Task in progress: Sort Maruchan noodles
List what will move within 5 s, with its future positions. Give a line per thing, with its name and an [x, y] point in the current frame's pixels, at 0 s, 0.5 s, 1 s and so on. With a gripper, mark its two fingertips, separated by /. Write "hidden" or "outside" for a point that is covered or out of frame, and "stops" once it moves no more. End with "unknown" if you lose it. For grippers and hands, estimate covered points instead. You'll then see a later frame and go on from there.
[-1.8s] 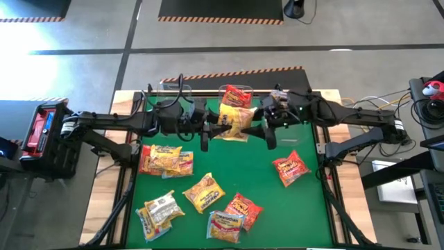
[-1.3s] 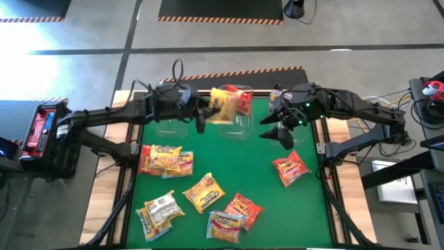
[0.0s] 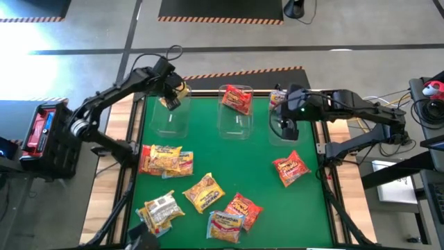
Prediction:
red noodle packet: [291, 168] [291, 168] [291, 168] [291, 168] [291, 168] [291, 168] [291, 168] [291, 168] [291, 168] [284, 170] [278, 171]
robot's left gripper: [174, 93]/[176, 97] [175, 98]/[177, 102] [177, 95]/[178, 100] [171, 87]/[173, 94] [171, 78]/[174, 84] [189, 73]/[194, 77] [213, 94]/[216, 98] [229, 110]/[230, 115] [235, 110]/[237, 115] stops
robot's right gripper: [275, 119]/[277, 106] [281, 106]/[284, 93] [285, 101]/[288, 88] [279, 101]/[283, 89] [276, 101]/[280, 89] [278, 118]/[281, 107] [282, 142]/[287, 135] [293, 164]/[301, 157] [292, 168]/[299, 160] [284, 169]/[291, 162] [263, 167]/[267, 158]

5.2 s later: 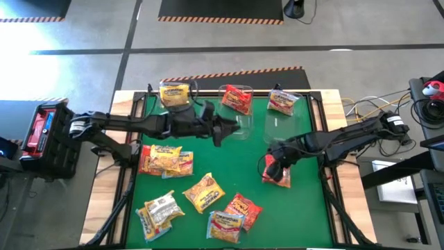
red noodle packet: [277, 171] [276, 170] [271, 172] [261, 175] [255, 176] [255, 176] [259, 175] [255, 175] stops
robot's left gripper: [238, 124]/[241, 128] [243, 136]/[246, 141] [244, 142]/[246, 146] [242, 150]/[245, 154] [235, 167]/[240, 170] [241, 174]/[246, 177] [242, 174]/[246, 176] [241, 175]/[246, 177] stops
robot's right gripper: [268, 174]/[272, 167] [278, 179]/[281, 169] [281, 172]/[285, 162] [263, 178]/[266, 168] [258, 177]/[263, 168] [265, 179]/[271, 173] [262, 180]/[268, 175] [262, 177]/[268, 172] [261, 176]/[266, 172] [259, 178]/[264, 173] [258, 179]/[263, 174]

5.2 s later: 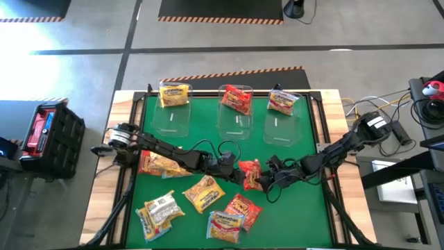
red noodle packet: [251, 175] [250, 176] [249, 176] [250, 177] [250, 176] [249, 158] [243, 130] [229, 105] [225, 99] [226, 93] [227, 98]
robot's left gripper: [240, 176]/[245, 178] [241, 178]/[246, 180] [243, 177]/[246, 178] [244, 178]/[245, 178] [245, 178]/[245, 178] [245, 166]/[245, 166] [238, 127]/[238, 127] [224, 102]/[224, 102] [219, 101]/[219, 101] [221, 93]/[221, 93] [222, 97]/[222, 97]
robot's right gripper: [256, 180]/[261, 175] [254, 182]/[259, 177] [254, 182]/[259, 177] [257, 184]/[261, 178] [264, 180]/[269, 174] [269, 181]/[274, 174] [270, 181]/[275, 174] [269, 176]/[275, 169] [267, 166]/[273, 160] [266, 162]/[273, 156] [266, 162]/[272, 156]

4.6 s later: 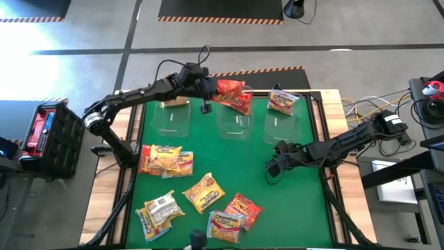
red noodle packet: [227, 92] [227, 99] [228, 101] [232, 102] [234, 108] stops
robot's left gripper: [220, 93]/[220, 93] [221, 99]/[221, 99] [225, 100]/[225, 100] [225, 99]/[225, 99] [227, 94]/[226, 98] [231, 89]/[232, 94] [226, 125]/[227, 130] [209, 170]/[213, 175] [198, 173]/[199, 181] [206, 185]/[204, 192] [219, 183]/[218, 190]

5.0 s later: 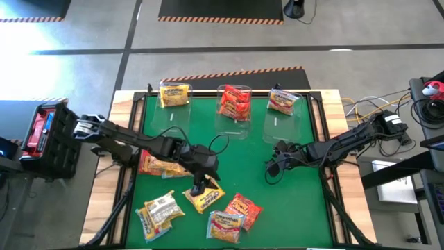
blue-edged noodle packet: [225, 226] [225, 226] [225, 226] [225, 226] [225, 226] [226, 226] [228, 223] [230, 221] [231, 219] [233, 218] [235, 217]
red noodle packet: [243, 212] [243, 212] [243, 212] [243, 212] [243, 212] [243, 211] [247, 210] [250, 208] stops
robot's left gripper: [219, 183]/[218, 190] [222, 199]/[223, 205] [215, 215]/[218, 221] [228, 241]/[232, 245] [226, 241]/[232, 245] [217, 239]/[222, 241] [218, 229]/[222, 231] [221, 224]/[225, 226] [223, 222]/[226, 224] [227, 218]/[230, 220] [229, 216]/[233, 219]
robot's right gripper: [266, 162]/[272, 156] [257, 161]/[264, 160] [255, 184]/[255, 182] [264, 200]/[262, 197] [264, 201]/[264, 199] [260, 199]/[261, 196] [252, 207]/[254, 202] [247, 213]/[249, 208] [242, 217]/[244, 211] stops

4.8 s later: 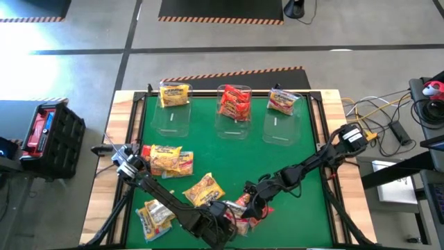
blue-edged noodle packet: [234, 217] [236, 216] [238, 215] [242, 190] [252, 144] [263, 128] [274, 114] [280, 108] [281, 111] stops
robot's left gripper: [228, 217]/[232, 219] [230, 216]/[233, 219] [230, 218]/[233, 221] [229, 217]/[233, 219] [231, 195]/[235, 196] [222, 166]/[226, 167] [214, 155]/[218, 156] [213, 154]/[217, 155] [215, 154]/[219, 154] stops
robot's right gripper: [241, 218]/[244, 212] [243, 217]/[245, 213] [244, 213]/[245, 211] [250, 190]/[251, 187] [261, 143]/[262, 141] [287, 115]/[289, 112] [288, 112]/[290, 109] [286, 113]/[288, 109] [291, 106]/[295, 100] [277, 113]/[282, 109] [273, 150]/[276, 145]

